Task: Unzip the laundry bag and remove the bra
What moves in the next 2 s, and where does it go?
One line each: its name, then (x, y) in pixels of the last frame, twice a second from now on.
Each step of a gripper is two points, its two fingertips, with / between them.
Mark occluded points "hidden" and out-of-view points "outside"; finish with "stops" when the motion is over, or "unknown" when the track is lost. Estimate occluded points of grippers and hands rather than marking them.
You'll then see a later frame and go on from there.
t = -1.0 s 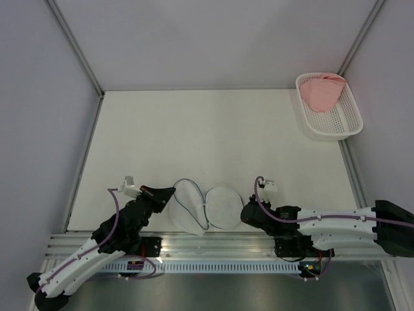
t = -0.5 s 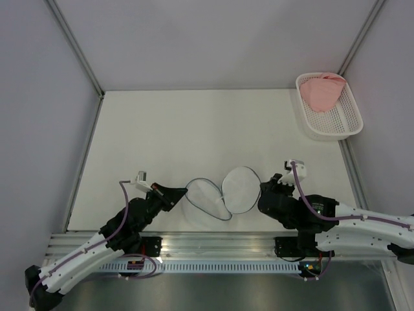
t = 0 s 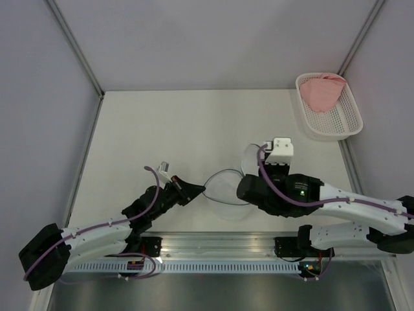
white mesh laundry bag: (234, 187) (220, 200) (217, 201) (214, 197) (213, 195)
robot's left gripper: (204, 187)/(204, 187) (204, 182)/(204, 182) (202, 185)/(202, 185) (191, 193)/(196, 187) (189, 195)/(195, 188)
robot's right gripper: (270, 159)/(270, 159) (237, 170)/(237, 170) (210, 189)/(210, 189) (204, 209)/(204, 209) (199, 217)/(208, 202)

